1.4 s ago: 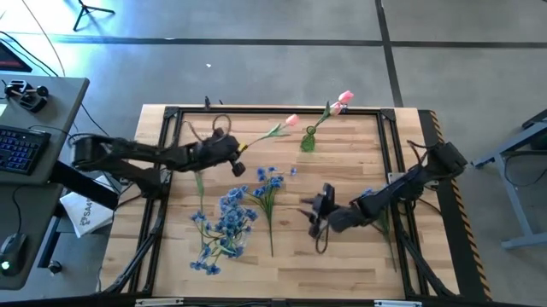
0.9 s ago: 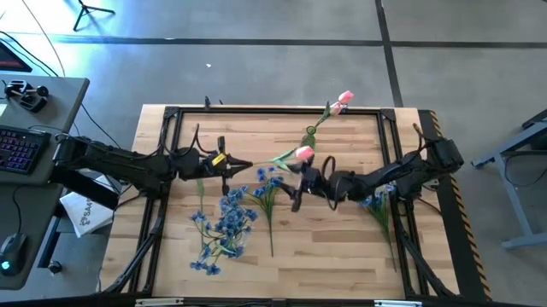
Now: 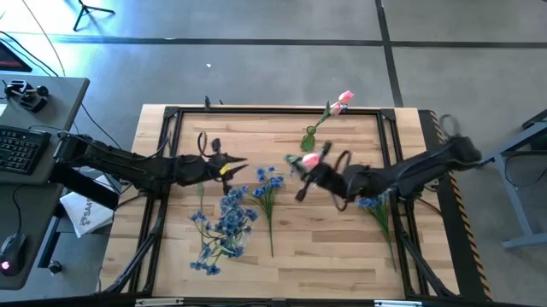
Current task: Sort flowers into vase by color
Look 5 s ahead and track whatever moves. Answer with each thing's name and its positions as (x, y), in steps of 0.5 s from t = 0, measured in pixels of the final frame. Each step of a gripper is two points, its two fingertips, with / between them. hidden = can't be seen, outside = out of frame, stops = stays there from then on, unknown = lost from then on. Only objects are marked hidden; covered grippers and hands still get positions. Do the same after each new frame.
pink tulip: (303, 163) (310, 142) (317, 121) (325, 105) (324, 107) (321, 107) (319, 106) stops
robot's left gripper: (246, 159)/(247, 163) (236, 153)/(239, 159) (235, 156)/(238, 161) (235, 156)/(238, 161) (235, 156)/(238, 161) (235, 156)/(238, 161) (235, 156)/(238, 162) (230, 163)/(233, 169) (220, 167)/(223, 171) (220, 166)/(223, 171) (219, 162)/(222, 166)
robot's right gripper: (286, 156)/(287, 155) (327, 111)/(327, 111) (316, 110)/(316, 110) (321, 106)/(321, 106) (322, 111)/(322, 111) (320, 107)/(326, 102) (325, 109)/(336, 99) (303, 178)/(308, 165) (279, 213)/(283, 202) (269, 209)/(274, 199) (267, 212)/(276, 199)

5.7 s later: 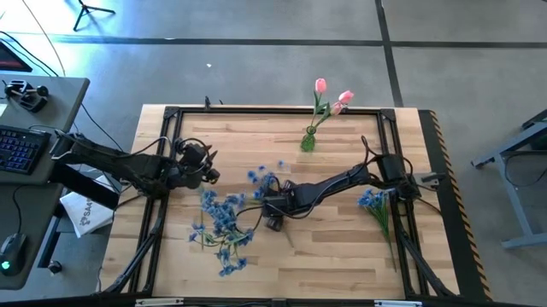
blue flower bunch: (270, 194) (272, 191) (272, 188) (268, 188) (261, 196) (254, 204) (242, 209) (227, 209) (232, 209) stops
robot's left gripper: (211, 146)/(216, 151) (212, 150)/(216, 155) (213, 153)/(217, 158) (212, 156)/(216, 161) stops
robot's right gripper: (273, 211)/(278, 201) (286, 201)/(289, 193) (285, 204)/(287, 199) (281, 184)/(281, 184) (289, 203)/(289, 202) (253, 226)/(253, 226) (233, 223)/(233, 223) (226, 226)/(225, 222) (239, 237)/(227, 227) (239, 237)/(228, 227) (239, 233)/(226, 217)

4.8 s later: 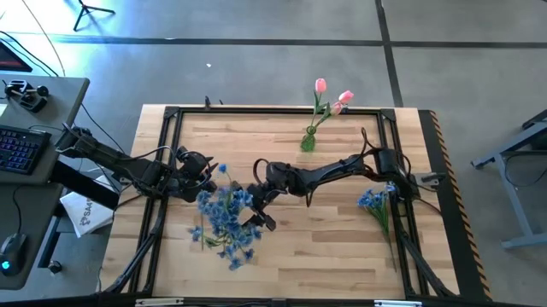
robot's right gripper: (236, 232)/(225, 219) (244, 231)/(230, 211) (257, 222)/(247, 204) (278, 218)/(272, 201) (315, 210)/(318, 193) (351, 215)/(361, 202) (368, 220)/(381, 208) (367, 218)/(380, 207) (341, 232)/(343, 215) (320, 252)/(310, 236) (319, 251)/(310, 236)

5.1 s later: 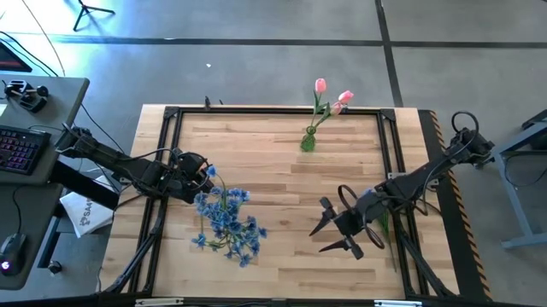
robot's right gripper: (319, 251)/(310, 236) (315, 242)/(310, 228) (317, 232)/(317, 219) (335, 222)/(342, 214) (356, 215)/(366, 208) (328, 232)/(329, 220) (324, 246)/(316, 229) (355, 211)/(347, 193) (388, 252)/(372, 240) (347, 141)/(357, 132) (343, 154)/(352, 144)

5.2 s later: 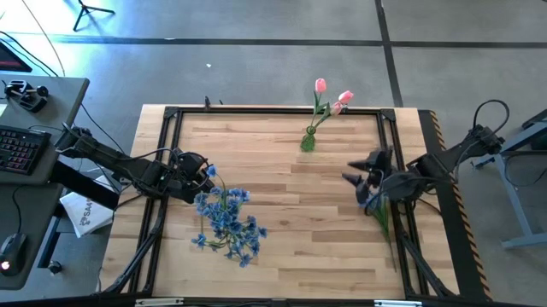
blue flower bunch: (379, 215) (379, 215) (379, 215) (379, 215) (379, 215) (379, 215) (379, 215) (379, 215) (379, 215) (377, 215) (357, 215)
robot's right gripper: (342, 173)/(348, 164) (351, 228)/(343, 213) (384, 243)/(373, 228) (339, 160)/(344, 144) (335, 191)/(338, 178) (353, 245)/(341, 231) (379, 267)/(364, 258) (350, 230)/(354, 220) (375, 225)/(386, 218) (379, 224)/(389, 217) (358, 219)/(359, 219)

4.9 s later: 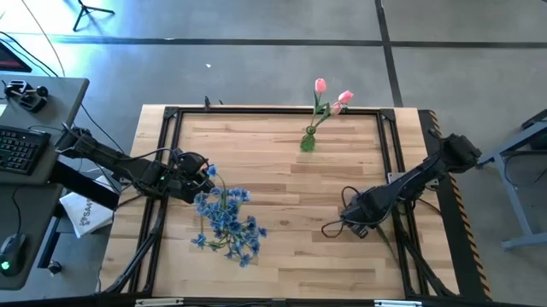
blue flower bunch: (369, 217) (308, 207) (321, 193) (311, 165) (306, 156) (300, 152) (297, 152) (292, 156) (224, 156) (198, 167) (182, 182)
robot's left gripper: (208, 160)/(212, 164) (214, 153)/(218, 159) (243, 169)/(245, 176) (264, 158)/(264, 169) (272, 149)/(272, 164) (278, 153)/(277, 162) (282, 156)/(281, 164) (280, 161)/(280, 162) (237, 160)/(237, 160) (204, 178)/(204, 178) (196, 198)/(196, 198)
robot's right gripper: (370, 221)/(371, 220) (295, 212)/(295, 212) (296, 187)/(296, 186) (286, 167)/(286, 166) (285, 155)/(285, 155) (277, 153)/(277, 153) (277, 152)/(277, 152) (275, 161)/(275, 155) (287, 181)/(286, 169) (316, 197)/(315, 189) (325, 204)/(324, 196)

